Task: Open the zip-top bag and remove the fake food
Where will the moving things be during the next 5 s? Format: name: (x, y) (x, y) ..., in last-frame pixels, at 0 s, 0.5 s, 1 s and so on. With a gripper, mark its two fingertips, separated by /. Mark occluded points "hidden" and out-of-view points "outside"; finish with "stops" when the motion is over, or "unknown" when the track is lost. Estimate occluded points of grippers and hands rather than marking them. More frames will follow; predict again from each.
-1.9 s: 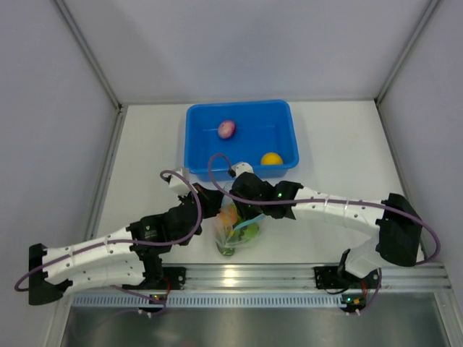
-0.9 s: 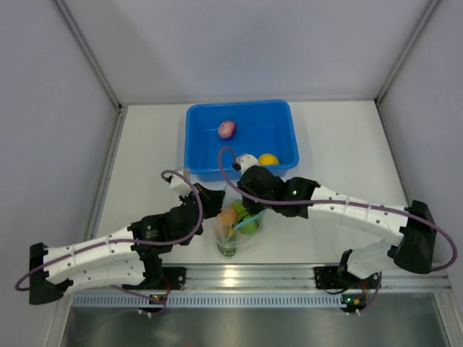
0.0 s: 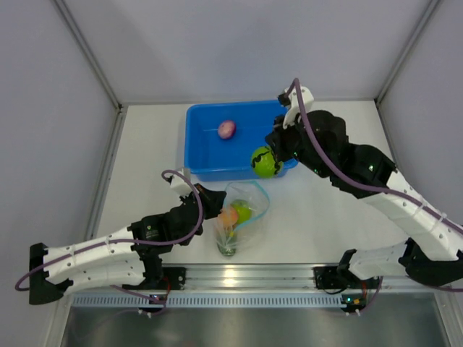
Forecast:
clear zip-top bag: (241, 217) (241, 217) (241, 217) (241, 217) (241, 219) (239, 220) (237, 220) (235, 216) (233, 212) (231, 209) (229, 207)
small striped watermelon: (266, 162) (271, 153) (253, 146) (241, 137) stops
fake peach: (229, 216) (229, 216) (229, 216) (229, 216) (229, 216) (228, 216) (227, 217) (226, 215) (227, 212) (228, 209) (226, 206)
green and orange mango: (227, 241) (227, 241) (227, 241) (227, 241) (227, 241) (227, 241) (227, 241) (225, 235) (221, 229) (215, 225) (213, 221)
robot's right gripper: (267, 137)/(267, 137) (272, 134)/(272, 134) (257, 146)/(266, 143) (254, 134)/(269, 129) (245, 180)/(256, 174) (230, 205)/(240, 202) (219, 213)/(233, 209) (212, 222)/(232, 217) (211, 214)/(231, 210) (206, 208)/(227, 200) (208, 204)/(226, 196)

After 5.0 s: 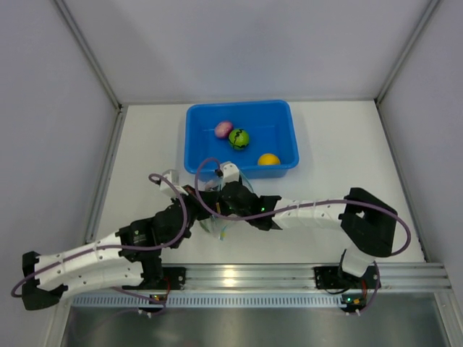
clear zip-top bag: (228, 207) (241, 208) (238, 209) (240, 210) (241, 212) (242, 212) (247, 210) (253, 209) (253, 213) (254, 211) (255, 208)
fake peach: (226, 206) (235, 203) (240, 211) (245, 216) (245, 217) (246, 217) (251, 210) (255, 205) (259, 204) (253, 176) (268, 142)
green apple: hidden (242, 197) (237, 195) (234, 195) (234, 196) (235, 198) (241, 201) (247, 203) (250, 204) stops
green and orange mango: (212, 221) (226, 226) (223, 224) (222, 225) (225, 227) (226, 228) (230, 225) (235, 222) (242, 230) stops
robot's left gripper: (218, 192)/(218, 192) (222, 195)/(222, 195) (227, 195)/(227, 195) (226, 195)/(226, 195) (230, 196)/(230, 196) (231, 197)/(231, 197) (237, 191)/(237, 191) (241, 188)/(241, 188) (229, 196)/(229, 196) stops
robot's right gripper: (207, 205)/(225, 196) (231, 212)/(250, 203) (225, 208)/(245, 202) (226, 209)/(246, 204) (233, 220)/(254, 213) (235, 222)/(254, 215) (238, 212)/(258, 204) (246, 205)/(266, 196) (249, 205)/(269, 197) (243, 183)/(264, 176) (263, 127)/(285, 126)

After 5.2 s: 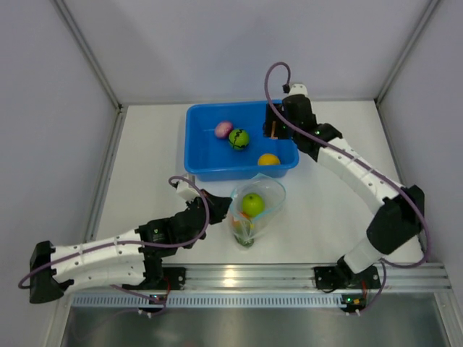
fake peach: (274, 129) (262, 142) (258, 144) stops
green apple: (252, 204) (252, 204) (251, 204) (252, 204) (252, 205) (251, 205) (249, 205) (246, 200) (245, 200) stops
robot's right gripper: (265, 127)/(286, 127) (258, 131)/(282, 129) (269, 122)/(288, 121) (262, 167)/(271, 164) (248, 198)/(256, 195) (244, 196)/(255, 194) (239, 199)/(255, 197) (231, 204)/(253, 199) (232, 203)/(252, 198) (234, 202)/(253, 197) (239, 201)/(260, 194)

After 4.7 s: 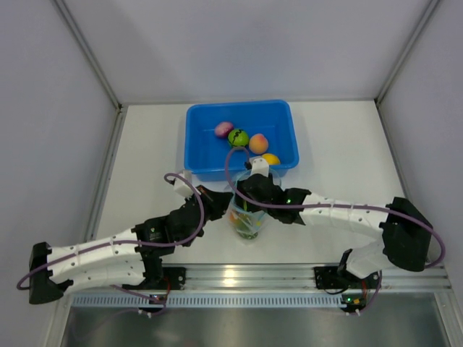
small striped watermelon: (238, 139) (238, 139) (238, 139) (238, 139) (238, 139) (238, 139) (235, 140) (226, 144) (215, 150) (208, 152) (208, 155)
green apple: (247, 200) (246, 195) (246, 189) (246, 179) (256, 153) (273, 128) (274, 142) stops
green and orange mango: (245, 226) (251, 225) (258, 225) (258, 220) (257, 221) (256, 222) (255, 223) stops
robot's left gripper: (230, 193)/(230, 193) (232, 193)/(232, 193) (233, 195)/(233, 195) (232, 194)/(232, 194) (232, 194)/(232, 194) (229, 194)/(229, 194) (228, 194)/(228, 194) (229, 193)/(229, 193) (238, 191)/(238, 191) stops
robot's right gripper: (235, 202)/(255, 196) (241, 200)/(261, 193) (240, 193)/(260, 185) (239, 183)/(259, 174) (243, 161)/(265, 152) (265, 128)/(287, 125) (264, 140)/(289, 137) (265, 130)/(283, 129) (261, 164)/(269, 161) (251, 197)/(257, 195) (243, 197)/(249, 197)

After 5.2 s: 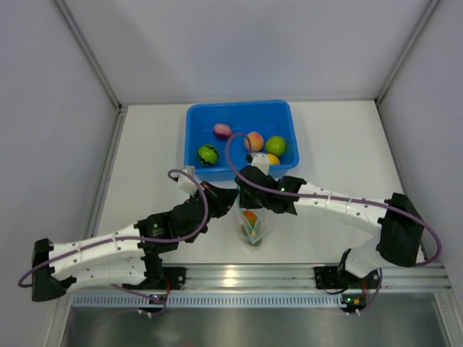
clear zip-top bag: (258, 210) (251, 215) (248, 220) (250, 223) (256, 225) (263, 226) (262, 221) (249, 211) (225, 197) (227, 191) (247, 200)
fake peach: (254, 142) (254, 142) (254, 142) (254, 142) (254, 142) (254, 142) (254, 142) (253, 141) (249, 138) (246, 133) (245, 132)
green and orange mango: (251, 226) (249, 233) (247, 235) (248, 232) (251, 224) (254, 200) (262, 162) (278, 134) (261, 144) (249, 149) (248, 150)
robot's left gripper: (237, 190)/(237, 190) (232, 192)/(232, 192) (228, 196)/(228, 196) (227, 196)/(227, 196) (229, 195)/(229, 195) (232, 197)/(232, 197) (231, 196)/(231, 196) (219, 194)/(219, 194) (205, 181)/(205, 181) (211, 168)/(211, 168) (244, 185)/(244, 185)
robot's right gripper: (239, 201)/(246, 200) (236, 220)/(247, 218) (236, 230)/(254, 226) (237, 236)/(255, 231) (240, 216)/(259, 212) (244, 195)/(264, 192) (256, 150)/(277, 149) (270, 125)/(289, 126) (256, 126)/(281, 126) (278, 117)/(307, 118) (325, 137)/(357, 140)

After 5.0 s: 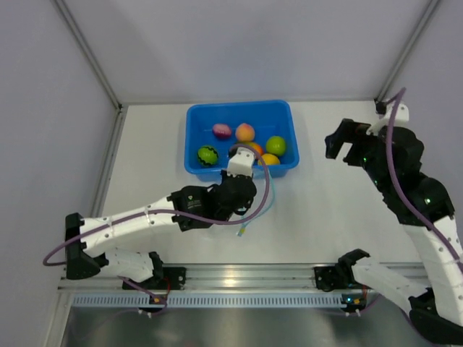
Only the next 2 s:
clear zip-top bag: (249, 201) (259, 224) (254, 218) stops
robot's left gripper: (246, 186)/(246, 186) (253, 192)/(279, 202) (186, 166)/(213, 163) (140, 169)/(169, 162) (130, 173)/(159, 166)
robot's right gripper: (328, 137)/(360, 141) (344, 152)/(377, 157) (348, 177)/(381, 179) (355, 182)/(390, 185) (357, 183)/(392, 185)

